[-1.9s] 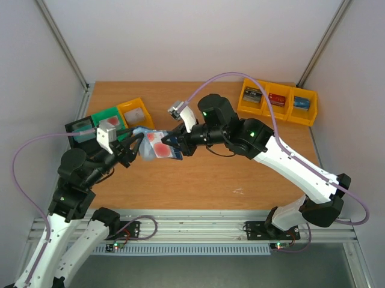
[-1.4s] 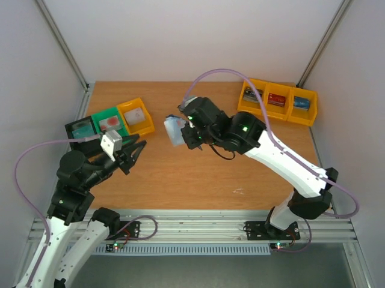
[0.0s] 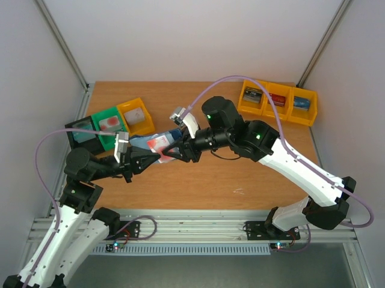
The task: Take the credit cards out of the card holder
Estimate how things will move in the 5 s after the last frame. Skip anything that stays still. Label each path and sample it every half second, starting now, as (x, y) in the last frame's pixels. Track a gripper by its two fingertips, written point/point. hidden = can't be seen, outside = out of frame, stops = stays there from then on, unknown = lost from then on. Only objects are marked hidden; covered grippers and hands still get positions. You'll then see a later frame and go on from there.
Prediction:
blue card holder: (156, 146) (158, 148) (161, 150) (161, 152) (160, 151) (185, 140) (210, 130) (205, 155) (198, 141) (198, 131) (197, 124)
white card with red circles: (161, 149) (162, 151) (163, 153) (161, 154) (161, 153) (157, 147) (152, 141) (128, 127) (110, 125) stops
robot's left gripper: (159, 152)/(159, 152) (160, 154)/(160, 154) (160, 156)/(160, 156) (159, 158)/(159, 158) (159, 157)/(159, 157) (158, 154)/(158, 154) (150, 146)/(150, 146) (128, 133)/(128, 133) (109, 131)/(109, 131) (107, 127)/(107, 126) (107, 118)/(107, 118)
robot's right gripper: (165, 152)/(167, 143) (173, 153)/(173, 152) (174, 155)/(174, 154) (177, 154)/(178, 147) (170, 148)/(170, 147) (177, 144)/(177, 143) (216, 124)/(216, 124) (210, 151)/(210, 151) (204, 137)/(205, 137) (197, 123)/(197, 123) (201, 117)/(202, 117)

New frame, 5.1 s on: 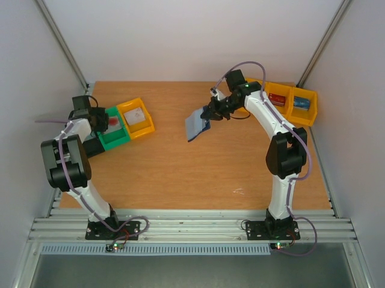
blue card holder: (197, 124) (198, 124) (198, 129) (201, 141) (202, 149) stops
robot's left gripper: (107, 118)/(107, 117) (111, 122)/(112, 116) (113, 125)/(114, 116) (107, 119)/(113, 101) (97, 129)/(118, 123) (103, 144)/(125, 142) (96, 132)/(118, 129) (93, 137)/(115, 132) (100, 137)/(122, 133) (105, 139)/(125, 136) (106, 134)/(127, 131)
robot's right gripper: (202, 118)/(202, 118) (202, 118)/(203, 118) (203, 122)/(203, 122) (228, 137)/(245, 142) (253, 128)/(276, 123) (250, 144)/(271, 138) (249, 138)/(268, 130) stops

